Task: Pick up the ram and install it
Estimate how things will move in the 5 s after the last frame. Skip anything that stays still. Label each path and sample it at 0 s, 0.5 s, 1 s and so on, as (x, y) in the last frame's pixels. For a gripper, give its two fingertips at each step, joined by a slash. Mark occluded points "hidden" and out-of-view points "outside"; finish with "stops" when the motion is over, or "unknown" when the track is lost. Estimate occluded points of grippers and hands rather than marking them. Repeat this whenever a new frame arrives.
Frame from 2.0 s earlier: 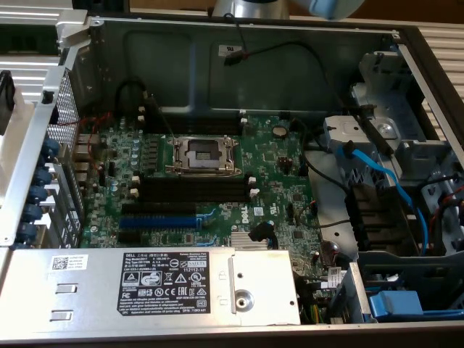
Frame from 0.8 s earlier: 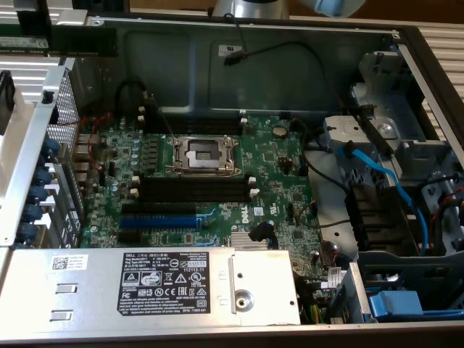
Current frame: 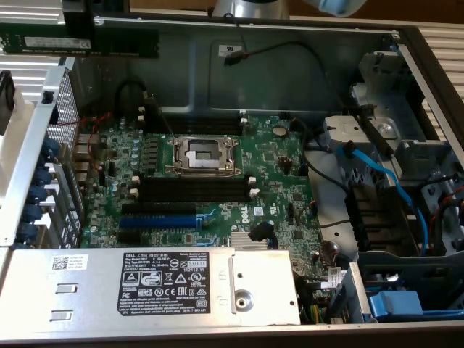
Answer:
green RAM stick: (80, 41) (106, 42) (132, 42) (157, 43) (172, 42) (178, 41) (182, 40) (184, 39) (186, 37) (186, 33) (186, 32)
gripper: (83, 37)/(82, 38) (109, 37)/(109, 39) (135, 38)/(135, 39) (161, 38)/(161, 39) (176, 37)/(176, 38) (180, 37)/(180, 38) (184, 36)/(184, 37) (186, 36)/(186, 37) (187, 33)/(187, 34) (187, 30)/(187, 31) (187, 29)/(187, 30)

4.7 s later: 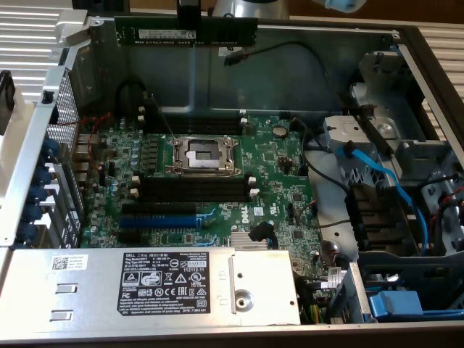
green RAM stick: (186, 32) (186, 32) (186, 32) (186, 32) (186, 32) (188, 33) (190, 34) (190, 37) (200, 39) (203, 45) (204, 50)
gripper: (187, 29)/(187, 30) (187, 29)/(187, 30) (187, 29)/(187, 30) (187, 29)/(187, 30) (187, 29)/(188, 31) (191, 30)/(191, 31) (189, 32)/(190, 33) (191, 34)/(191, 36) (201, 37)/(201, 38) (205, 44)/(205, 45) (205, 48)/(205, 49)

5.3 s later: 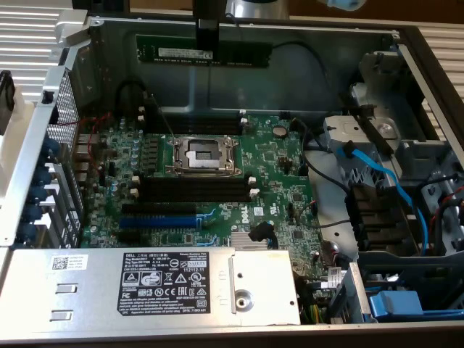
green RAM stick: (204, 51) (202, 58) (201, 66) (199, 75) (198, 83) (193, 88) (192, 92) (193, 98) (192, 104) (192, 109) (194, 116)
gripper: (205, 50)/(205, 51) (203, 57)/(203, 58) (201, 66)/(201, 67) (201, 75)/(201, 76) (200, 84)/(200, 85) (193, 88)/(193, 89) (193, 91)/(193, 93) (193, 98)/(193, 99) (193, 104)/(193, 106) (194, 110)/(194, 111) (196, 117)/(196, 118)

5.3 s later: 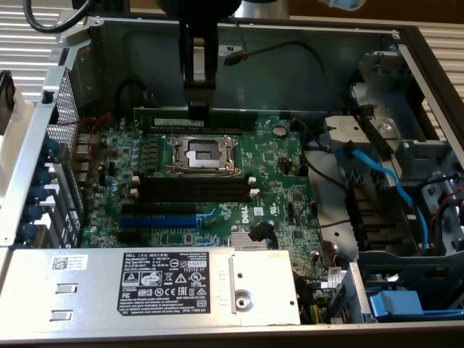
green RAM stick: (195, 120) (196, 126) (197, 132) (197, 140) (197, 147) (197, 153) (197, 158) (196, 164) (197, 166) (198, 168) (199, 170)
gripper: (197, 120)/(197, 122) (198, 127)/(198, 128) (199, 133)/(199, 134) (199, 141)/(199, 142) (199, 150)/(199, 151) (199, 154)/(199, 155) (199, 161)/(199, 162) (199, 165)/(199, 166) (199, 167)/(199, 168) (199, 170)/(199, 171) (200, 171)/(200, 172)

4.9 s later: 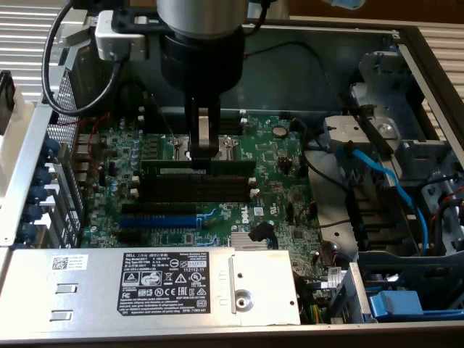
green RAM stick: (199, 170) (199, 171) (198, 172) (198, 173) (198, 174) (197, 175) (197, 177) stops
gripper: (200, 171)/(200, 172) (200, 172)/(200, 173) (200, 173)/(200, 175) (200, 174)/(200, 175) (199, 175)/(199, 176) (199, 176)/(199, 178) (198, 179)/(199, 181) stops

